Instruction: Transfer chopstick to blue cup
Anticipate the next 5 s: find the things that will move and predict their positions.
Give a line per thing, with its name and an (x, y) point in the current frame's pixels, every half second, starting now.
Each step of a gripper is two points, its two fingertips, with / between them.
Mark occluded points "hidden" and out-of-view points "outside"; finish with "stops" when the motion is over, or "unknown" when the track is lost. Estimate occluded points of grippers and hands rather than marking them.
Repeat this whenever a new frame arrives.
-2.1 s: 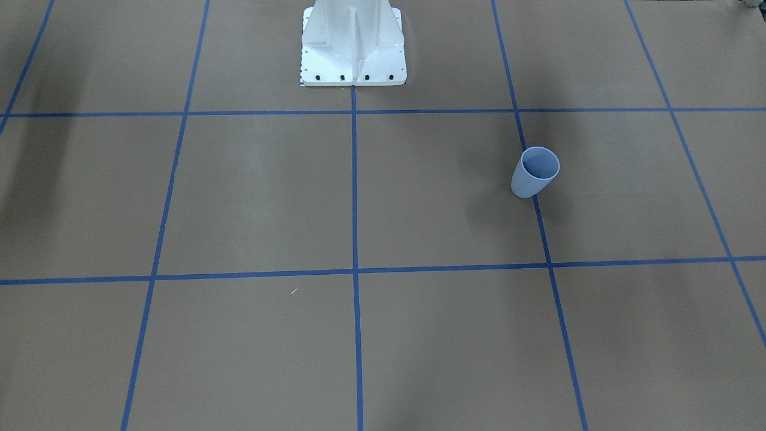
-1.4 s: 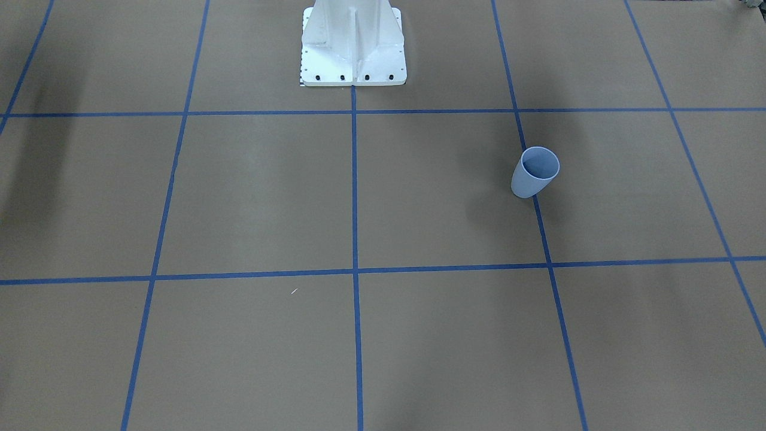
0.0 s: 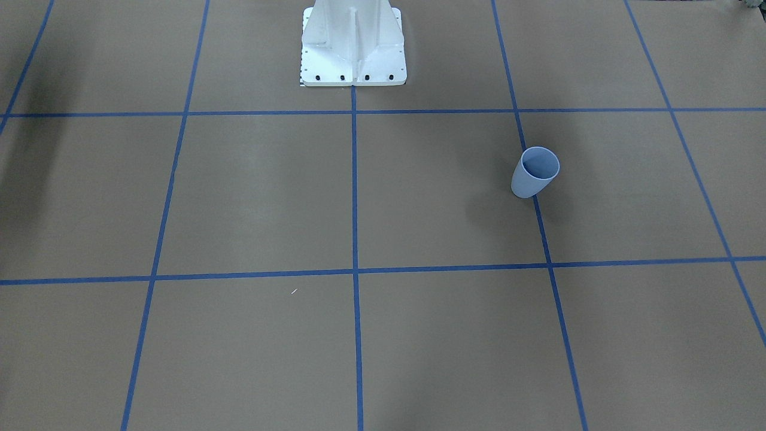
blue cup: (534, 171) (534, 171) (534, 171) (532, 170) (524, 164) (517, 157) (467, 154) (402, 152) (382, 156) (363, 159) (348, 162)
robot's left gripper: outside (682, 194)/(634, 177) (607, 192)/(563, 182) (586, 184)/(544, 174) (565, 181)/(534, 172) (539, 170)/(536, 169) (497, 165)/(495, 164) (421, 156)/(419, 156) (370, 160)/(368, 160) (362, 166)/(360, 166) (372, 164)/(349, 161)

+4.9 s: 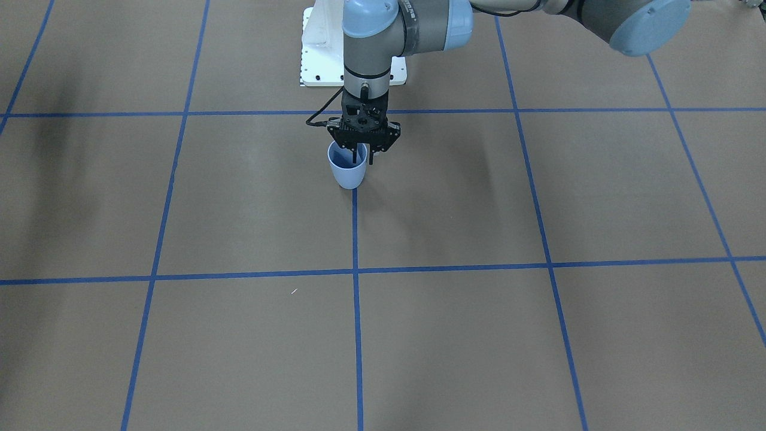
robot's left gripper: (365, 166)/(355, 165) (421, 160)/(376, 150) (607, 190)/(552, 169) outside/(753, 181) outside stops

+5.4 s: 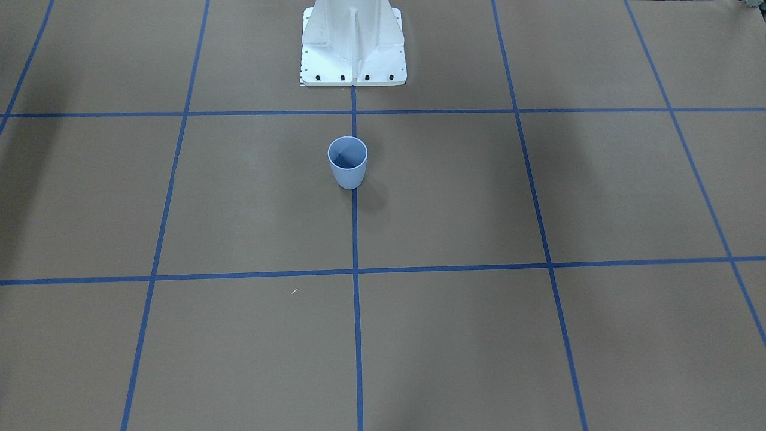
pink chopstick: hidden hidden (151, 164) (183, 161) (248, 155) (314, 150) (324, 155) stops
robot's right gripper: outside outside outside (192, 174)/(188, 172) (275, 167)/(271, 164) (288, 163)/(284, 161) (304, 169)/(292, 162) (318, 174)/(273, 154) (213, 219)/(151, 203) (30, 244)/outside outside

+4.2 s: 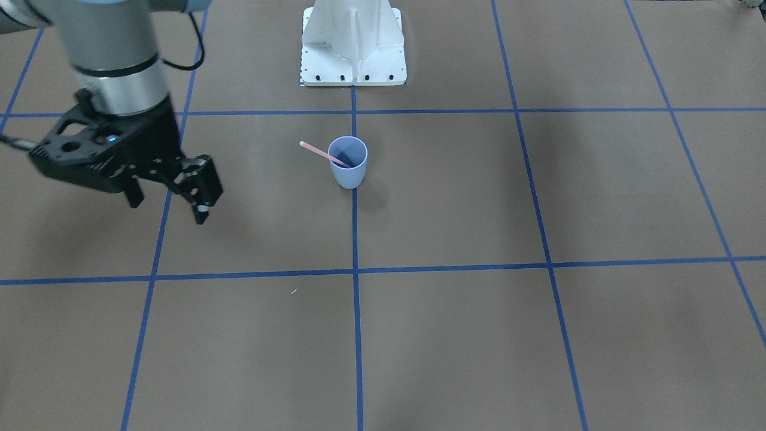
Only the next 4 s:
robot's right gripper: (155, 237)/(89, 226) outside outside outside outside outside stops

